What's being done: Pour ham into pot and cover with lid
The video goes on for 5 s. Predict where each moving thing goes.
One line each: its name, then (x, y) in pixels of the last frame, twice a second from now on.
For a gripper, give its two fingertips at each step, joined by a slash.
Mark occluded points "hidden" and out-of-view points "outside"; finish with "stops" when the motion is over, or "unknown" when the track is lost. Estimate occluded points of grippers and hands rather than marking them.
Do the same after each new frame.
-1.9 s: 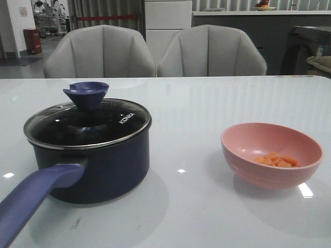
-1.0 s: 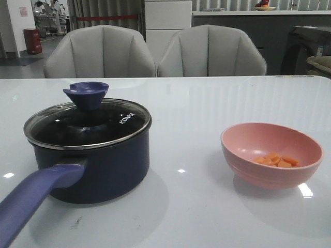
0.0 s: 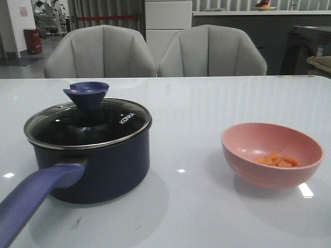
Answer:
glass lid with blue knob: (87, 120) (87, 120) (87, 120) (87, 120) (87, 120) (87, 120) (87, 120) (87, 120) (85, 120) (80, 121) (75, 116)
left gripper: outside outside outside outside outside (59, 75)/(116, 76) (58, 90)/(115, 91) (60, 106)/(114, 106) (67, 105)/(112, 105) (64, 103)/(109, 104) (60, 98)/(105, 99)

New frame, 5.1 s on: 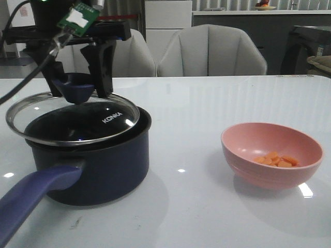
glass lid with blue knob: (73, 114) (15, 88) (2, 114) (1, 154) (3, 165) stops

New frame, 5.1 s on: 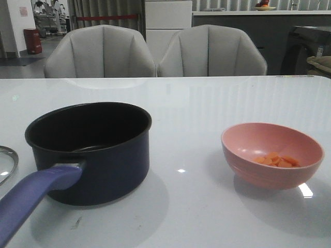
pink bowl: (272, 155) (272, 155) (271, 154) (263, 138) (201, 74) (126, 30) (93, 29) (87, 28) (84, 23) (115, 49) (201, 73)
orange ham slices: (276, 161) (276, 161) (274, 161) (265, 145) (204, 86) (126, 52) (96, 62) (98, 96) (101, 139) (102, 148) (102, 148)
right gripper: outside (307, 117)/(330, 121) (294, 148)/(322, 145) (288, 139)/(308, 133) (228, 73)/(246, 66) (154, 26)/(171, 19) (116, 37)/(131, 32) (107, 42)/(121, 37) (103, 36)/(117, 31) (139, 52)/(156, 45) (229, 75)/(248, 71)

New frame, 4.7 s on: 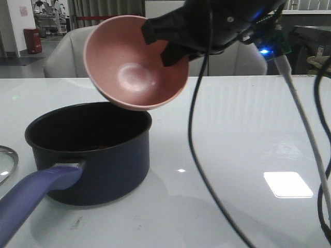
pink bowl: (136, 63) (250, 81) (250, 112) (250, 143) stops
right gripper: (166, 62)/(184, 56) (277, 85)/(296, 82) (273, 106)/(296, 105) (268, 127)/(295, 129) (304, 88)/(330, 91) outside outside outside outside outside outside

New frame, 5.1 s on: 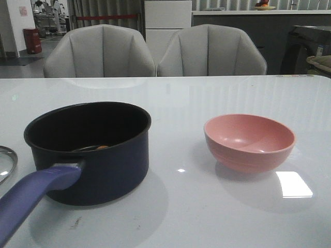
glass lid with blue knob: (3, 165) (3, 165) (3, 165) (3, 165) (3, 141) (13, 111) (38, 100) (68, 106) (91, 111) (88, 110) (81, 111)
left gripper: outside outside outside outside outside (0, 83)/(36, 83) (17, 86)/(54, 87) (46, 93)/(85, 94) (70, 98)/(110, 99) (67, 96)/(106, 99) (60, 96)/(100, 98)

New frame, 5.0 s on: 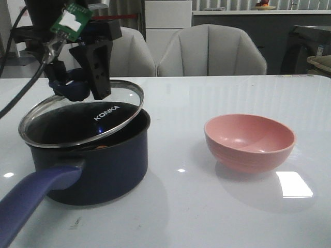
glass lid with blue knob: (81, 111) (80, 113) (83, 121) stops

